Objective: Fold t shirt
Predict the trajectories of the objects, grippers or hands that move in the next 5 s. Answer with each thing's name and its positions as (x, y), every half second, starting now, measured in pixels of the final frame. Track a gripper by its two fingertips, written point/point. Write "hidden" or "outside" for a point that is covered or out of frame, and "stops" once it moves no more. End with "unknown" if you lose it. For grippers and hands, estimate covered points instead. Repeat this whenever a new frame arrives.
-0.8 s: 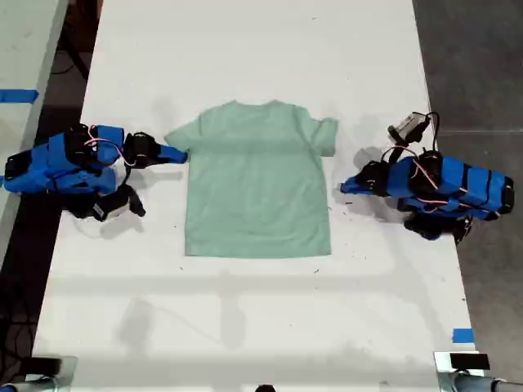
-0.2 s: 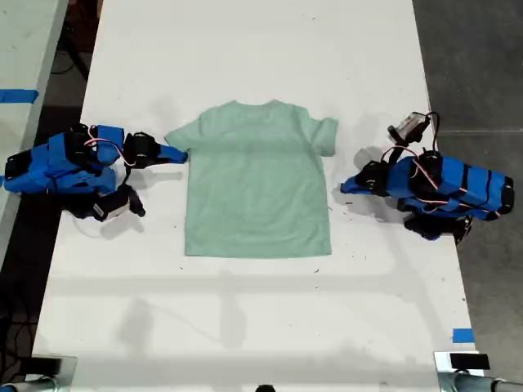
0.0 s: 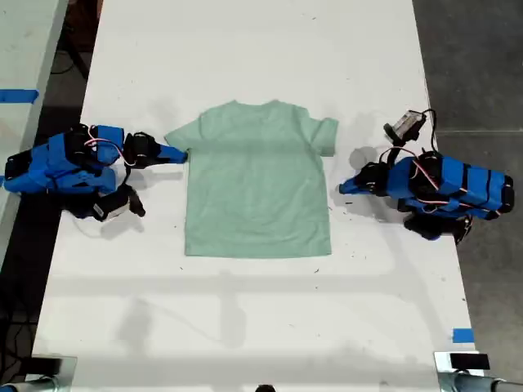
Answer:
robot's right gripper: (344, 189)/(345, 190) (346, 159)/(352, 161) (351, 117)/(366, 123) (339, 122)/(341, 123) (288, 118)/(290, 119) (265, 154)/(270, 153) (301, 134)/(303, 134) (335, 181)/(336, 182) (343, 186)/(344, 186) stops

